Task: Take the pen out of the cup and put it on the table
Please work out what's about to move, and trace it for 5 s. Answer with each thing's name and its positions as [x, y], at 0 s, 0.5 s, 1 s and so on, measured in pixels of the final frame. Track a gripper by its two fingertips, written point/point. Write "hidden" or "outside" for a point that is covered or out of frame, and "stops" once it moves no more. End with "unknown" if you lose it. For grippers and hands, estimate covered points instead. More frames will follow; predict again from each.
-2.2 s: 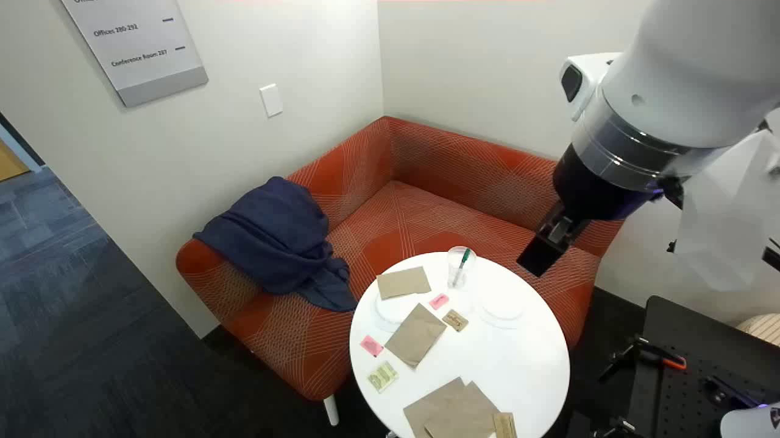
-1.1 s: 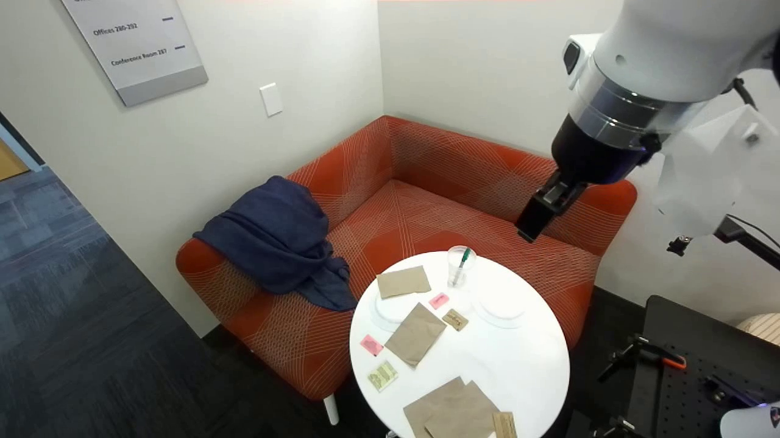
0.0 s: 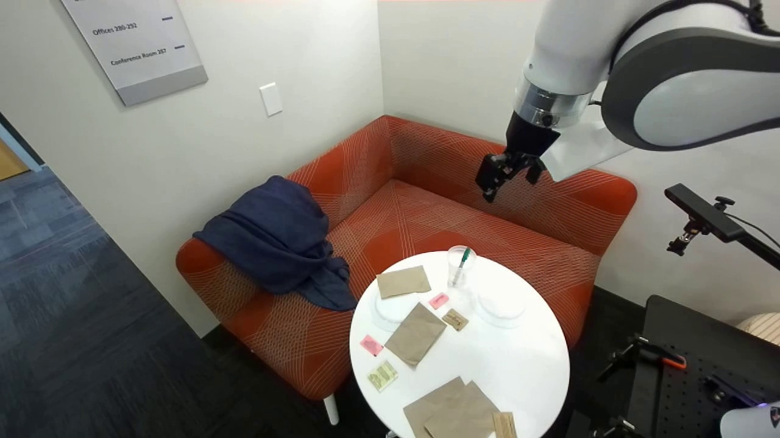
gripper: [526, 181]/[488, 199] [523, 187]/[482, 196] [512, 194]/[472, 195] [506, 203]/[468, 200] [511, 214]/[475, 210] [512, 218]/[476, 213] [512, 219]/[476, 214] [503, 222]/[469, 213] [493, 226]/[461, 214] [486, 232]/[456, 219] [477, 235]/[456, 226]

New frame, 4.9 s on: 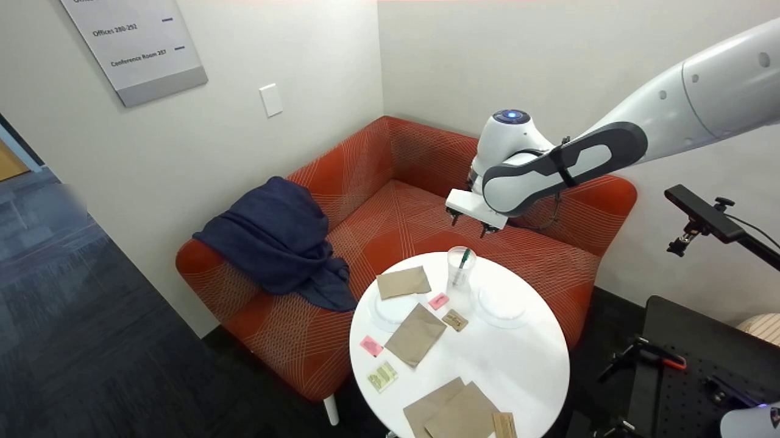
gripper: [481, 234]/[455, 223] [474, 241]/[456, 234] [477, 250]/[460, 243] [480, 253]/[463, 246] [479, 255]/[464, 248] [473, 255]/[464, 251] [472, 256]/[461, 252] [469, 256]/[458, 252] stops

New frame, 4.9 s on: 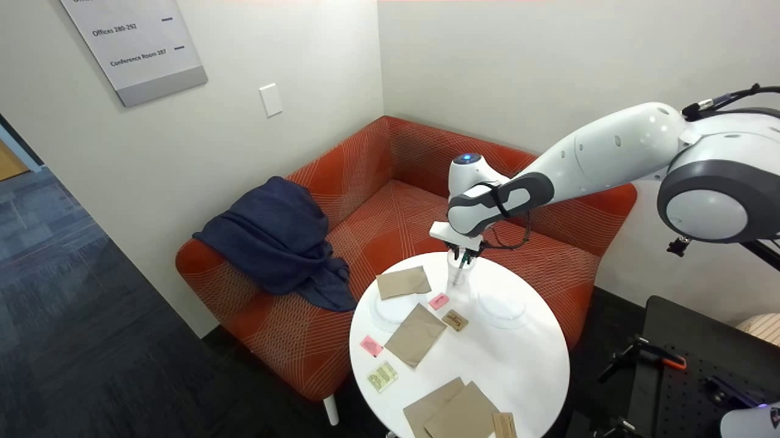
green-capped marker pen: [461, 266] [461, 266] [461, 268] [460, 268] [458, 266] [459, 257] [465, 244] [473, 233] [477, 229] [481, 237] [485, 247]
gripper: [469, 261]/[457, 257] [469, 263]/[459, 259] [472, 261]/[461, 258] [468, 260]/[463, 258] [465, 259]/[460, 258] [463, 250]/[458, 248] [469, 236]/[464, 234] [477, 221]/[471, 220] [481, 217]/[474, 216] [481, 221]/[474, 222] [484, 233]/[479, 236]

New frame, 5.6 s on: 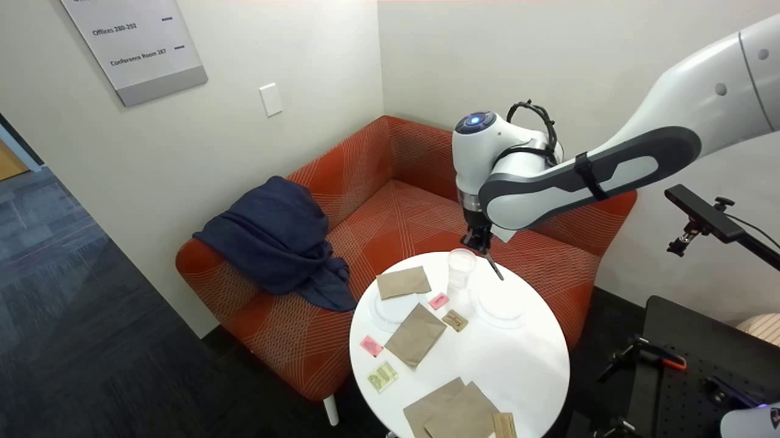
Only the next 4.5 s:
green-capped marker pen: [490, 260] [485, 276] [478, 293] [469, 309] [464, 325] [467, 342] [467, 353] [466, 357] stops
gripper: [484, 247]/[481, 251] [479, 264]/[476, 269] [471, 283]/[469, 288] [462, 299]/[461, 304] [458, 316]/[457, 322] [461, 332]/[461, 338] [462, 330]/[461, 347] [455, 315]/[451, 347] [449, 301]/[443, 333] [452, 294]/[442, 328]

